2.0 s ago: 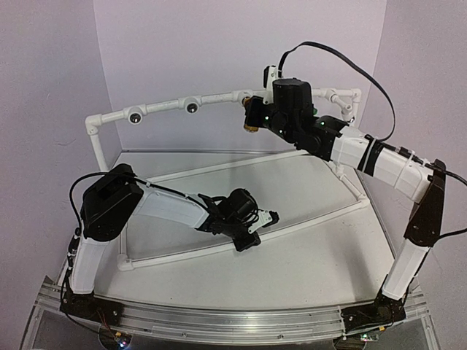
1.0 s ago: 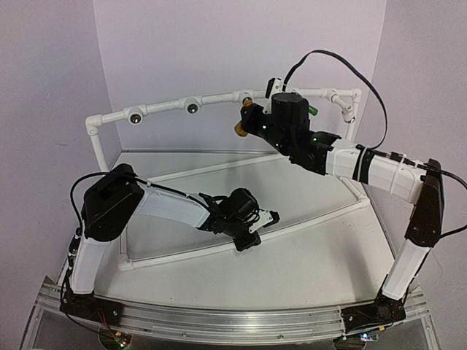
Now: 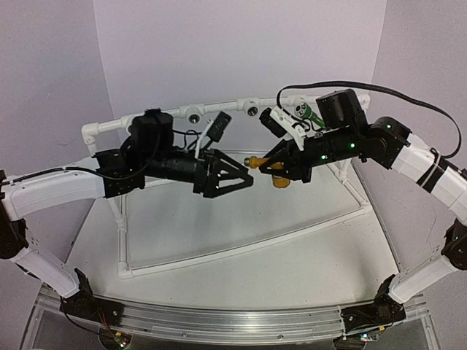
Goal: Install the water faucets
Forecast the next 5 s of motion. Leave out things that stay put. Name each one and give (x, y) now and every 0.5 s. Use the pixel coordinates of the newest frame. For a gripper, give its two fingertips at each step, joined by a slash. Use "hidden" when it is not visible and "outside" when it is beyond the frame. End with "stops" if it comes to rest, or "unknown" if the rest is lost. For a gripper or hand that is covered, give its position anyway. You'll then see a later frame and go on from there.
orange faucet: (271, 169) (265, 168) (259, 168) (252, 167) (257, 153) (261, 139) (266, 125) (268, 133) (271, 140) (269, 130) (266, 120)
left gripper: (253, 183)/(248, 170) (248, 177)/(244, 167) (242, 172)/(240, 164) (237, 166)/(236, 160) (248, 191)/(246, 185) (259, 215)/(255, 209) (269, 238)/(263, 231) (267, 243)/(262, 235) (265, 248)/(261, 239) stops
right gripper: (260, 170)/(264, 160) (253, 171)/(258, 159) (246, 172)/(252, 159) (239, 174)/(247, 158) (245, 158)/(252, 145) (251, 142)/(258, 132) (256, 127)/(263, 120) (259, 135)/(264, 127) (261, 142)/(265, 133) (259, 133)/(262, 123) (256, 123)/(260, 114)

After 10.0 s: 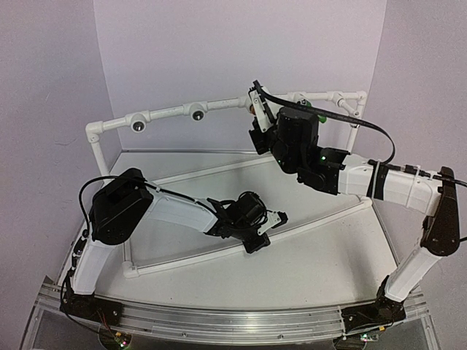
orange faucet: (267, 122) (266, 123) (265, 123) (264, 123) (262, 122) (261, 122) (259, 122) stops

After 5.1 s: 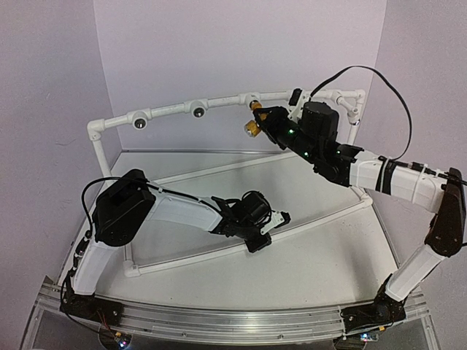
orange faucet: (258, 119) (259, 118) (258, 117) (260, 119) (262, 121) (274, 137) (286, 155) (292, 170) (284, 179) (276, 189) (266, 185)
green faucet: hidden (310, 105) (311, 104) (313, 106) (316, 108) hidden hidden hidden hidden (320, 116) (320, 116)
left gripper: (270, 244)/(266, 236) (271, 244)/(267, 236) (272, 244)/(268, 236) (274, 244)/(269, 236) (275, 245)/(271, 237) (274, 249)/(268, 239) (272, 253)/(265, 240) (270, 247)/(263, 234) (268, 222)/(263, 212) (266, 197)/(264, 190) (258, 188)/(257, 182)
right gripper: (254, 111)/(263, 114) (256, 110)/(264, 115) (257, 108)/(264, 115) (258, 105)/(266, 113) (258, 102)/(268, 110) (268, 120)/(276, 124) (278, 139)/(285, 138) (282, 156)/(287, 151) (272, 169)/(276, 159) (263, 183)/(265, 168) (259, 187)/(269, 169)

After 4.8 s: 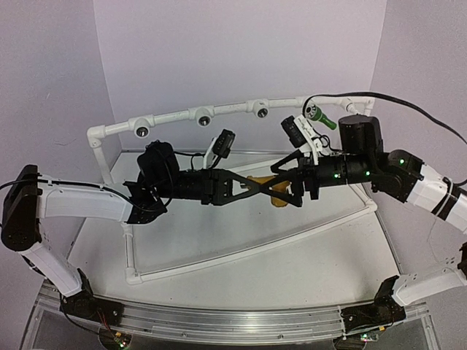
orange faucet: (269, 187) (260, 179) (251, 171) (248, 170) (246, 173) (247, 172) (250, 170) (264, 163) (280, 155) (293, 137) (281, 139)
left gripper: (262, 190)/(260, 184) (252, 186)/(249, 178) (241, 183)/(237, 172) (237, 184)/(234, 171) (236, 187)/(233, 172) (237, 186)/(234, 171) (242, 183)/(238, 168) (228, 186)/(220, 167) (216, 191)/(203, 170) (256, 218)/(255, 212) (266, 241)/(263, 231)
right gripper: (260, 189)/(271, 168) (257, 184)/(264, 170) (254, 180)/(257, 172) (253, 176)/(251, 167) (254, 172)/(247, 158) (252, 173)/(244, 157) (247, 180)/(243, 164) (260, 171)/(260, 159) (275, 160)/(281, 153) (289, 144)/(297, 137) (280, 139)/(286, 139)

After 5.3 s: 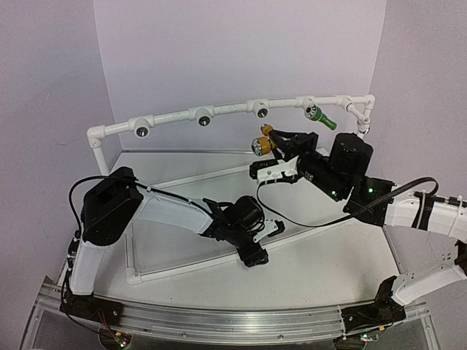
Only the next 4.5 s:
orange faucet: (269, 141) (274, 130) (265, 136) (264, 130) (263, 126) (264, 125) (263, 124) (261, 122) (261, 120) (262, 118)
left gripper: (267, 262)/(260, 246) (266, 252)/(262, 243) stops
right gripper: (269, 133)/(275, 141) (275, 122)/(279, 132) (266, 128)/(270, 138) (265, 122)/(267, 132) (265, 118)/(266, 127) (266, 117)/(267, 127) (266, 116)/(267, 126) (264, 115)/(265, 124) stops

